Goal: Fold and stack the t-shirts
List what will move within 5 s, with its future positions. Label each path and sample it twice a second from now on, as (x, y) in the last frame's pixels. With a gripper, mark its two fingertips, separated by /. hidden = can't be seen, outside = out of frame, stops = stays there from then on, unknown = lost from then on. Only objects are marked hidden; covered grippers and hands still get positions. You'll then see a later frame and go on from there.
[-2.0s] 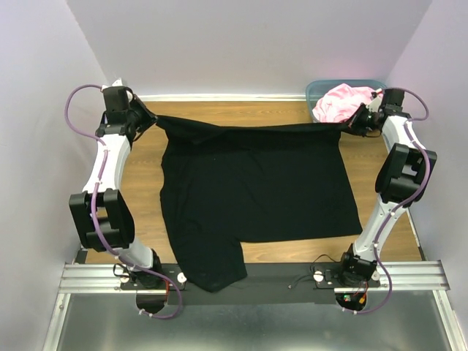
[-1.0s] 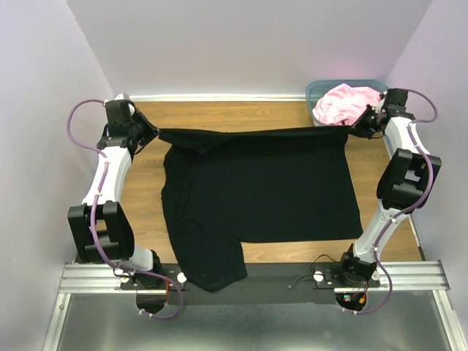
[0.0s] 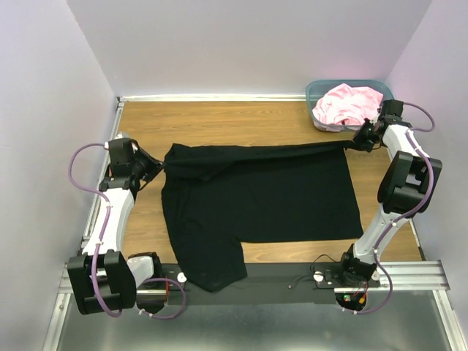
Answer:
robot's left gripper: (165, 163)/(165, 163) (169, 180)/(169, 180) (168, 178)/(168, 178) (169, 179)/(169, 179) (175, 178)/(175, 178) (187, 179)/(187, 179) (193, 186)/(193, 186) (188, 210)/(196, 196) (159, 170)/(170, 155) (162, 152)/(170, 144) (165, 151)/(173, 144)
robot's right gripper: (347, 147)/(347, 147) (346, 158)/(346, 158) (345, 160)/(353, 166) (344, 158)/(353, 166) (337, 155)/(347, 163) (329, 153)/(339, 161) (327, 153)/(337, 160) (323, 153)/(333, 160) (332, 138)/(343, 146) (334, 134)/(342, 140) (332, 139)/(338, 146)

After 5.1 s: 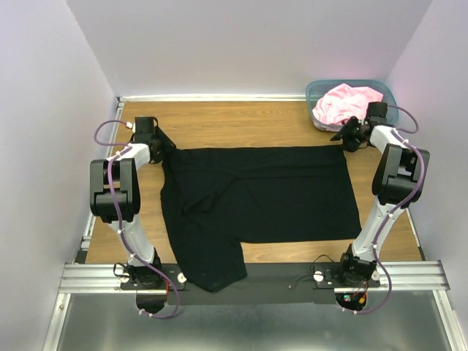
robot's left gripper: (167, 154)/(174, 147) (170, 153)/(170, 153) (168, 152)/(168, 152) (169, 142)/(183, 134) (229, 195)/(234, 196) (222, 194)/(227, 195) (215, 190)/(220, 192) (217, 186)/(217, 186) (218, 166)/(218, 166) (207, 147)/(216, 149) (189, 161)/(201, 157)
robot's right gripper: (331, 140)/(338, 147) (333, 145)/(337, 150) (337, 143)/(342, 149) (313, 135)/(326, 144) (287, 167)/(300, 174) (290, 173)/(303, 180) (290, 174)/(303, 181) (290, 174)/(303, 181) (290, 175)/(303, 182) (288, 176)/(301, 183) (248, 173)/(259, 180)

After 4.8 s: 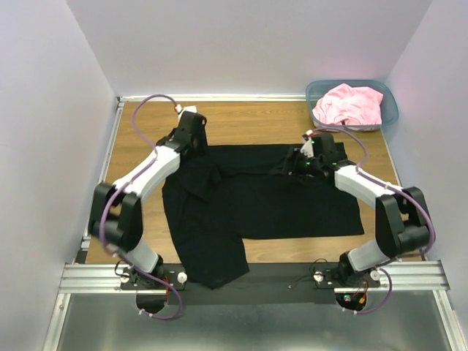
robot's left gripper: (191, 151)/(203, 149) (199, 200)/(211, 195) (208, 204)/(218, 197) (203, 198)/(211, 192) (208, 193)/(208, 193) (196, 167)/(196, 167) (196, 169)/(196, 169) (193, 156)/(193, 156) stops
robot's right gripper: (270, 172)/(282, 179) (234, 167)/(243, 175) (224, 165)/(233, 173) (224, 165)/(232, 172) (224, 166)/(232, 173) (217, 170)/(225, 178) (216, 165)/(222, 171) (217, 162)/(226, 166) (224, 165)/(233, 163) (204, 167)/(212, 162) (207, 170)/(212, 167)

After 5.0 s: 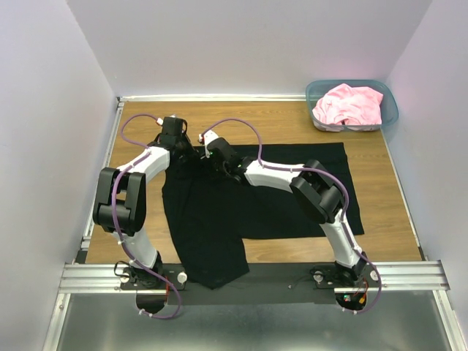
black t-shirt: (252, 201) (252, 201) (252, 201) (252, 202) (252, 203) (252, 203) (252, 203) (250, 194) (251, 186) stops
robot's left gripper: (196, 154)/(196, 154) (195, 158)/(195, 158) (195, 191)/(195, 191) (198, 206)/(198, 206) (198, 211)/(198, 211) (187, 190)/(197, 183) (180, 160)/(186, 155) (173, 154)/(177, 151) (177, 140)/(181, 137) (168, 128)/(177, 121) (160, 154)/(171, 148)
robot's right gripper: (207, 170)/(212, 167) (217, 171)/(217, 171) (229, 181)/(229, 181) (240, 197)/(240, 197) (241, 202)/(241, 202) (250, 183)/(262, 172) (325, 151)/(341, 156) (334, 156)/(344, 163) (337, 149)/(346, 156) (343, 151)/(349, 156) (341, 160)/(347, 165)

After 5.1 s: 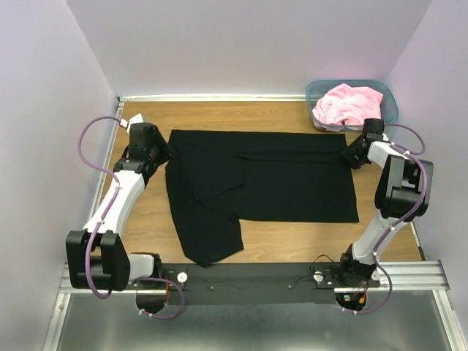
robot's left gripper: (159, 157)/(170, 151) (158, 160)/(170, 154) (158, 160)/(170, 154) (158, 171)/(171, 164) (157, 187)/(170, 179) (160, 205)/(173, 198) (167, 212)/(177, 207) (171, 209)/(176, 207) (180, 205)/(180, 205) (179, 201)/(179, 201) (179, 200)/(179, 200)
robot's right gripper: (342, 159)/(347, 164) (346, 161)/(346, 161) (347, 160)/(347, 160) (347, 163)/(347, 163) (344, 161)/(355, 171) (337, 182)/(349, 193) (339, 178)/(352, 188) (341, 178)/(355, 188) (344, 190)/(363, 205) (347, 208)/(357, 217) (352, 216)/(359, 223)

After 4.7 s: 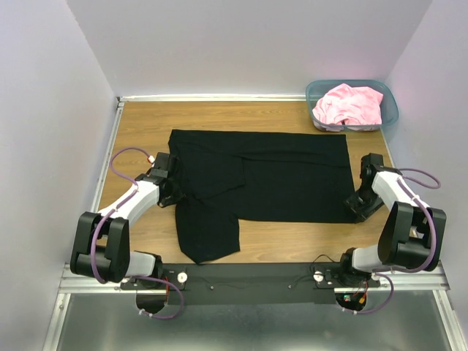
black t-shirt: (252, 184) (252, 184) (252, 184) (251, 181) (253, 175) (253, 168) stops
robot's left gripper: (179, 200)/(179, 200) (179, 200)/(179, 200) (178, 200)/(178, 200) (173, 197)/(173, 197) (171, 189)/(171, 189) (173, 172)/(173, 172) (174, 166)/(174, 166) (175, 165)/(175, 165) (176, 163)/(176, 163) (160, 159)/(175, 151) (180, 208)/(194, 202)
robot's right gripper: (348, 215)/(356, 222) (352, 218)/(357, 224) (352, 219)/(352, 219) (356, 211)/(356, 211) (363, 190)/(363, 190) (359, 176)/(359, 176) (357, 173)/(357, 173) (355, 171)/(355, 171) (352, 172)/(352, 172) (332, 147)/(349, 157) (255, 186)/(269, 190)

